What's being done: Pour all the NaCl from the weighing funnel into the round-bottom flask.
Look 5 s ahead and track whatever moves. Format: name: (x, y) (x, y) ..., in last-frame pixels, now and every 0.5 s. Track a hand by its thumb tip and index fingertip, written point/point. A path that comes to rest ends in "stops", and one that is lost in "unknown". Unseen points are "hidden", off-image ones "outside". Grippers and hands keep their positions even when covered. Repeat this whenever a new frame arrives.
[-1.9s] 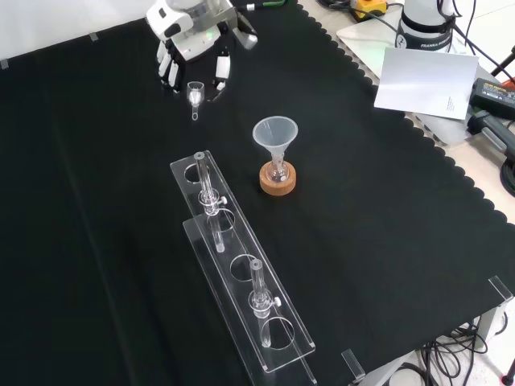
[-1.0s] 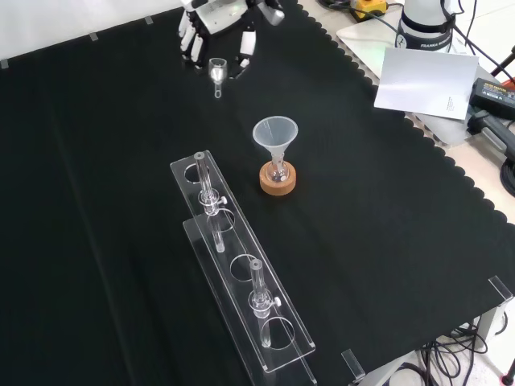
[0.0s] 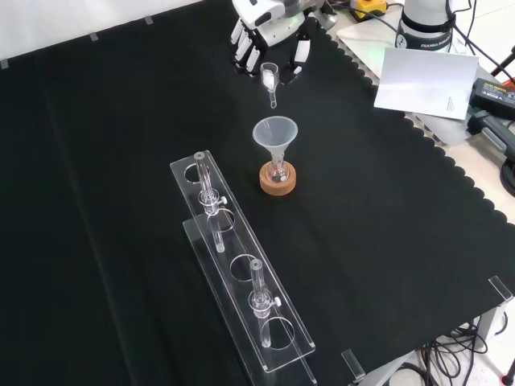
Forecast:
clear glass weighing funnel: (270, 81) (268, 84) (266, 86) (267, 88) (268, 89) (268, 90) (269, 90) (270, 89) stops
five-fingered robot hand: (283, 84)/(256, 76) (281, 85)/(254, 80) (280, 87)/(252, 82) (281, 88)/(253, 84) (281, 89)/(253, 86) (282, 89)/(254, 87) (283, 88)/(255, 87) (285, 88)/(256, 87) stops

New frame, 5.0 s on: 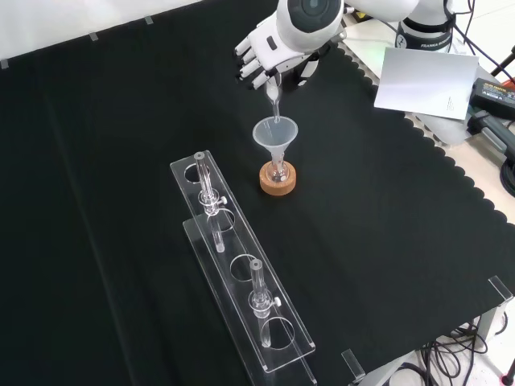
clear glass weighing funnel: (274, 92) (273, 94) (272, 96) (272, 98) (271, 100) (271, 101) (272, 101) (273, 102) stops
five-fingered robot hand: (288, 88)/(259, 88) (287, 90)/(258, 91) (285, 91)/(257, 93) (285, 92)/(257, 95) (284, 93)/(257, 97) (284, 93)/(257, 98) (285, 93)/(258, 99) (285, 93)/(259, 99) (286, 94)/(260, 100) (287, 95)/(262, 102) (289, 96)/(264, 103)

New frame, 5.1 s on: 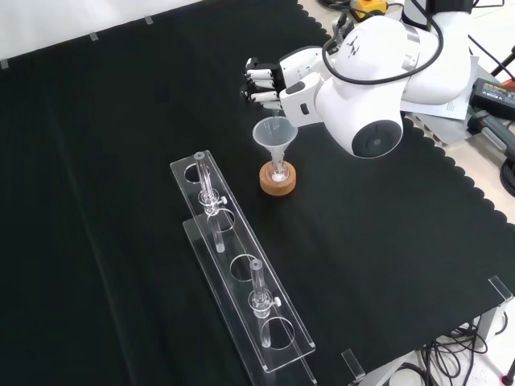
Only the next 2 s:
clear glass weighing funnel: (275, 105) (274, 100) (273, 95) (263, 83) (255, 75)
five-fingered robot hand: (289, 96)/(264, 104) (287, 92)/(261, 99) (286, 89)/(258, 93) (277, 79)/(249, 79) (270, 74)/(241, 72)

